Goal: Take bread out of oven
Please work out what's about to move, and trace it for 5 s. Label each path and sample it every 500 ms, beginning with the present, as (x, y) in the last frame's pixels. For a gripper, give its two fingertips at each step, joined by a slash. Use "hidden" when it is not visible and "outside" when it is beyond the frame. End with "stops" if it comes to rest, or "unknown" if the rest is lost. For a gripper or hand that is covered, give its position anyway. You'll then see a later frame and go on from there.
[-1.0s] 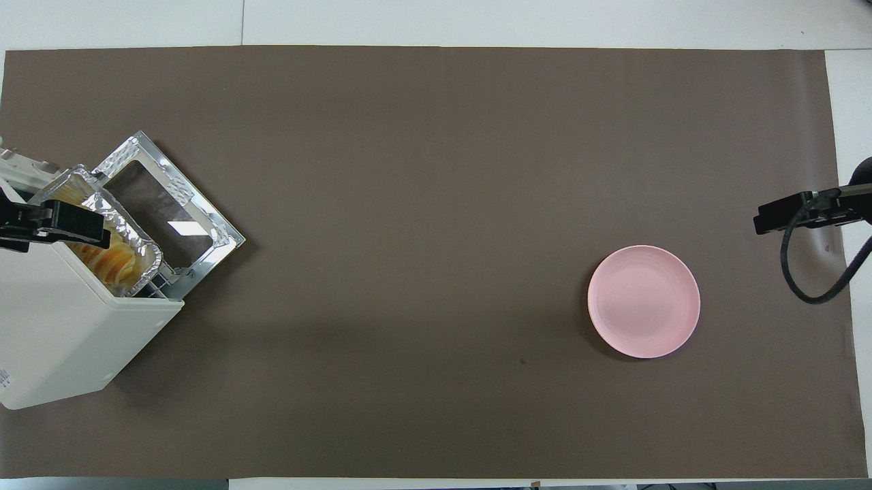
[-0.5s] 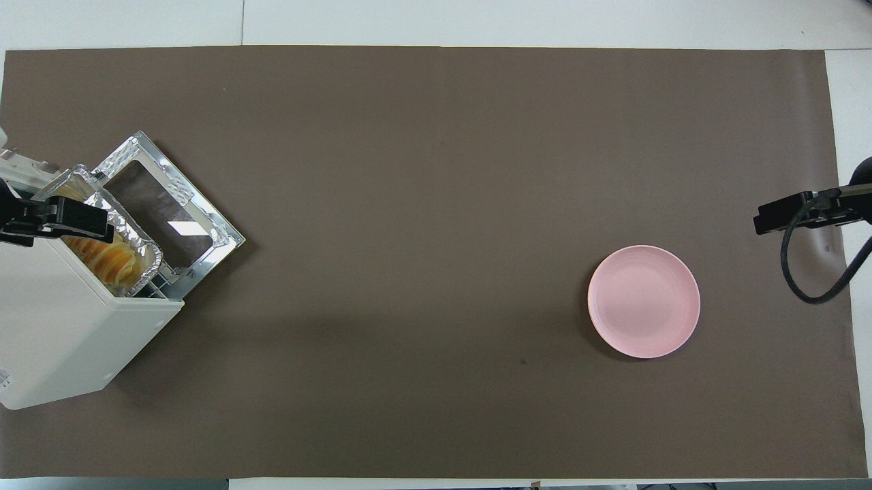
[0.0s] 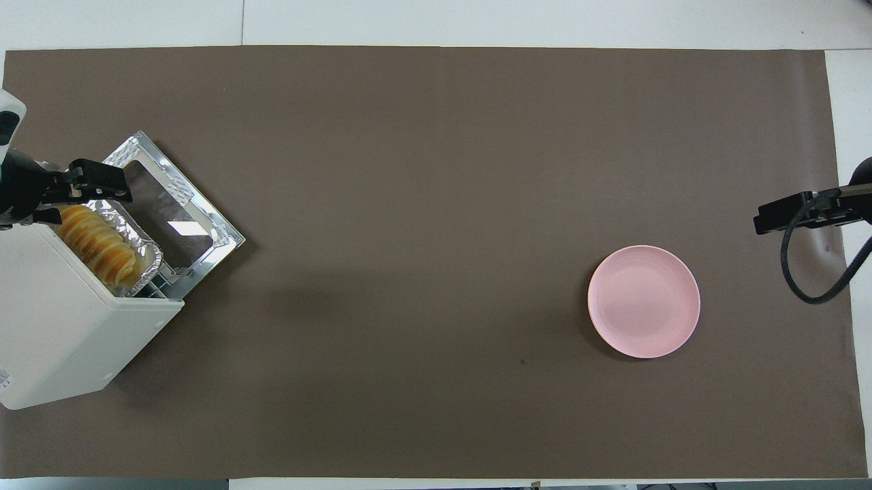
foil tray: (98, 234) (98, 234) (98, 234) (101, 234) (178, 228) (321, 216) (389, 244) (381, 241) (381, 241) (382, 240) (393, 233)
golden ridged bread loaf: (99, 244) (99, 244) (100, 244) (104, 245) (113, 241) hidden (391, 245) (377, 242) (377, 242) (378, 242) (388, 235)
robot's left gripper: (122, 191)/(55, 214) (142, 180)/(93, 214) (144, 187)/(100, 223) (148, 201)/(128, 219) (176, 200)/(175, 201) (363, 211)/(362, 211) (425, 249)/(423, 249) (398, 207)/(354, 213) (199, 200)/(132, 214) (112, 241)/(35, 253) (98, 241)/(21, 250)
robot's right gripper: (836, 217)/(762, 225) (836, 217)/(762, 225) (836, 217)/(762, 225) (836, 217)/(762, 225) (837, 217)/(763, 225) (838, 217)/(764, 225) (838, 217)/(764, 225) (789, 215)/(716, 222) (533, 235)/(474, 236) (444, 224)/(395, 228) (421, 223)/(406, 225)

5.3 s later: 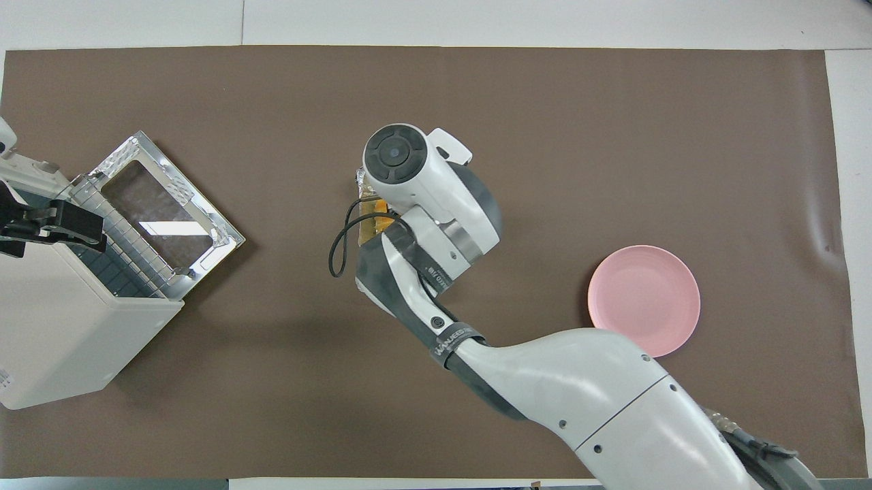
foil tray: (398, 229) (552, 141) (609, 129) (609, 129) (609, 129) (617, 129) stops
golden ridged bread loaf: (392, 231) (548, 146) (601, 133) (601, 133) (601, 133) (609, 131) (636, 149) (629, 230) (621, 287) (621, 294) (621, 294)
robot's right gripper: (431, 212)/(430, 212) (590, 126)/(589, 126) (632, 115)/(631, 116) (646, 110)/(619, 118) (630, 118)/(585, 130) (617, 127)/(600, 132) (639, 141)/(631, 142) (634, 226)/(627, 227) (625, 293)/(619, 294) (658, 286)/(621, 293) (781, 232)/(713, 249)

